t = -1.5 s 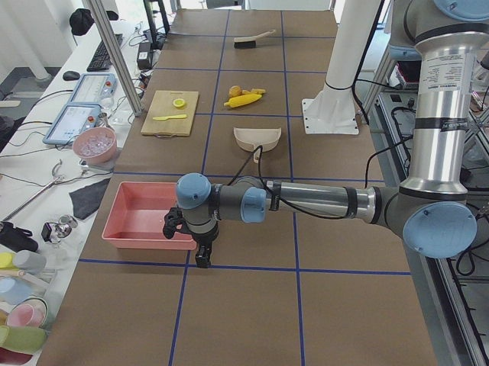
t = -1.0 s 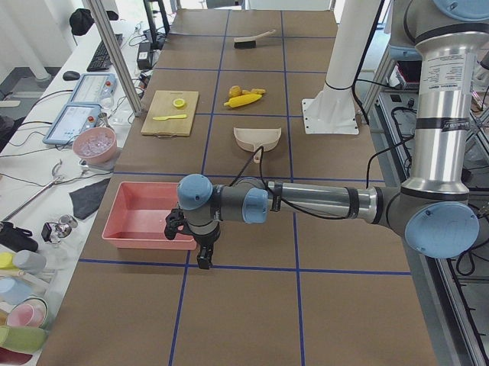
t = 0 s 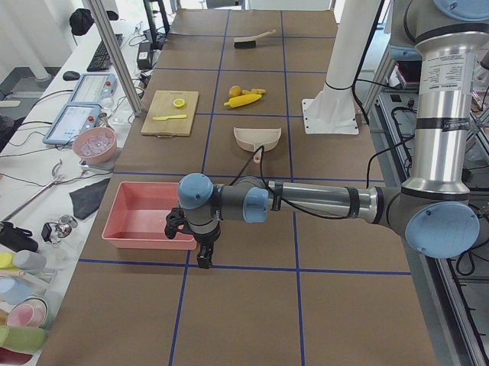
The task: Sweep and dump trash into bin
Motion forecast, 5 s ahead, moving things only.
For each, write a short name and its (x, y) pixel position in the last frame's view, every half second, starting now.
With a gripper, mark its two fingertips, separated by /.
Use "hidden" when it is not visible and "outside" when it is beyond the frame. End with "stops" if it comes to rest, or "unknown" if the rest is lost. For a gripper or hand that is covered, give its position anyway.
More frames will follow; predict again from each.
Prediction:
robot's left gripper: (209, 264)/(215, 238) (208, 263)/(215, 237) (208, 262)/(215, 236) (212, 264)/(218, 237) (213, 264)/(219, 238) (212, 255)/(219, 230) (211, 232)/(220, 208) (202, 200)/(217, 180) (200, 168)/(218, 154) (203, 150)/(223, 138) (205, 140)/(226, 133)
robot's right gripper: (238, 5)/outside (239, 5)/outside (243, 6)/outside (254, 12)/(255, 6) (263, 19)/(263, 15) (265, 27)/(266, 22) (264, 33)/(266, 27) (268, 36)/(269, 29) (269, 36)/(269, 29) (270, 37)/(269, 30) (270, 37)/(269, 33)

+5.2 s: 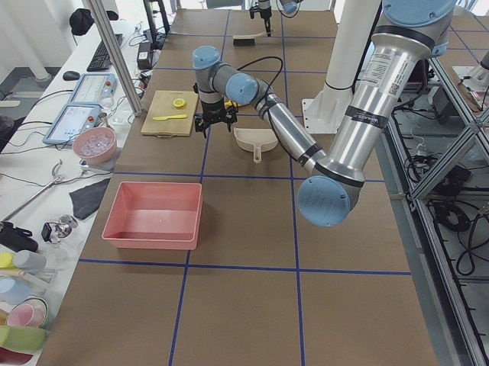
beige hand brush with black bristles: (250, 39) (248, 38) (246, 38) (242, 48) (239, 57) (244, 67) (245, 71) (245, 74) (245, 75) stops
robot's left gripper: (206, 137)/(228, 131) (217, 129)/(239, 127) (233, 132)/(253, 132) (240, 143)/(260, 142) (238, 151)/(257, 151) (238, 156)/(257, 155) (240, 158)/(259, 158) (240, 159)/(259, 159) (242, 153)/(261, 153) (245, 148)/(265, 147) (247, 155)/(267, 154)
robot's right gripper: (270, 37)/(269, 33) (269, 36)/(269, 34) (267, 37)/(266, 35) (263, 43)/(262, 42) (261, 53)/(259, 52) (266, 64)/(264, 63) (267, 68)/(266, 67) (267, 72)/(266, 71) stops

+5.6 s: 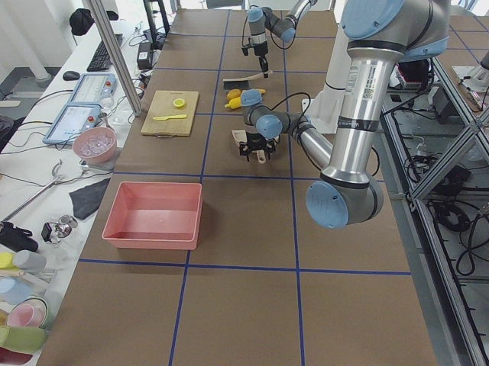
beige hand brush with black bristles: (244, 81) (247, 87) (251, 93) (254, 98) (257, 103) (259, 107) (257, 108) (252, 106) (253, 109) (255, 112) (256, 114)
yellow toy corn cob: (243, 101) (246, 106) (249, 111) (252, 116) (252, 120) (253, 123) (254, 125) (254, 126) (253, 128) (253, 131) (253, 133)
brown toy potato: (234, 95) (234, 100) (235, 105) (235, 109) (236, 113) (236, 117) (236, 120) (235, 122) (235, 125) (235, 128) (235, 130)
robot's right gripper: (267, 78)/(266, 77) (270, 82)/(269, 81) (273, 88)/(272, 86) (279, 97)/(278, 96) (284, 105)/(283, 103) (284, 106)/(283, 104) (282, 106)/(281, 104) (276, 104)/(274, 102) (278, 108)/(276, 106) (281, 112)/(279, 110) (281, 116)/(279, 114)

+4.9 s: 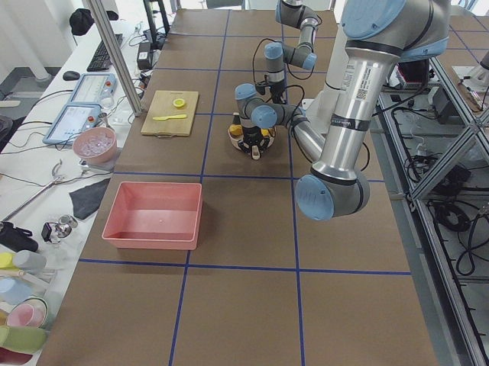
beige hand brush with black bristles: (257, 115) (252, 109) (247, 103) (248, 95) (251, 89) (250, 86) (246, 82) (238, 75) (241, 72) (252, 74) (267, 82)
robot's right gripper: (281, 116)/(279, 114) (281, 116)/(279, 114) (273, 107)/(271, 105) (271, 88)/(271, 86) (278, 89)/(279, 86) (277, 87)/(279, 84) (263, 78)/(264, 76) (259, 66)/(259, 65) (260, 67)/(259, 67) (282, 62)/(280, 63) (307, 68)/(304, 70)

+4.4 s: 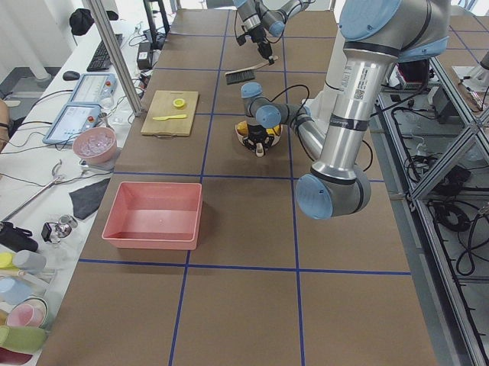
beige hand brush with black bristles: (248, 72) (263, 80) (278, 87) (288, 93) (285, 94) (282, 97) (277, 97) (271, 95) (265, 93) (269, 92) (275, 92)
robot's right gripper: (272, 64)/(270, 64) (302, 64)/(299, 66) (312, 76)/(309, 76) (309, 80)/(306, 81) (305, 81)/(303, 82) (302, 84)/(300, 84) (299, 89)/(297, 89) (294, 92)/(292, 92) (287, 83)/(284, 83) (286, 76)/(284, 76) (295, 79)/(293, 79)

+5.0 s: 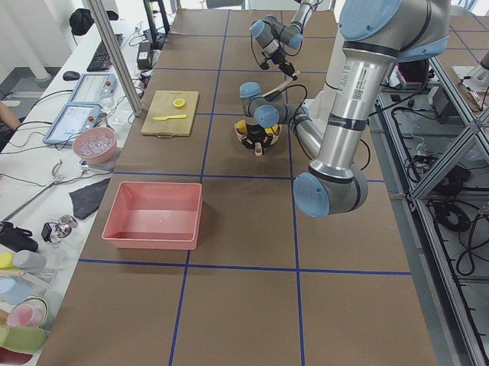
beige hand brush with black bristles: (276, 91) (276, 95) (275, 98) (274, 100) (272, 101) (269, 103) (267, 105) (265, 104) (259, 97) (253, 89) (240, 78)
robot's right gripper: (296, 79)/(294, 79) (300, 81)/(298, 81) (299, 83)/(297, 83) (296, 88)/(293, 88) (294, 89)/(292, 89) (292, 92)/(290, 92) (291, 94)/(289, 94) (292, 94)/(290, 94) (292, 93)/(290, 92) (281, 82)/(280, 81) (268, 69)/(267, 68)

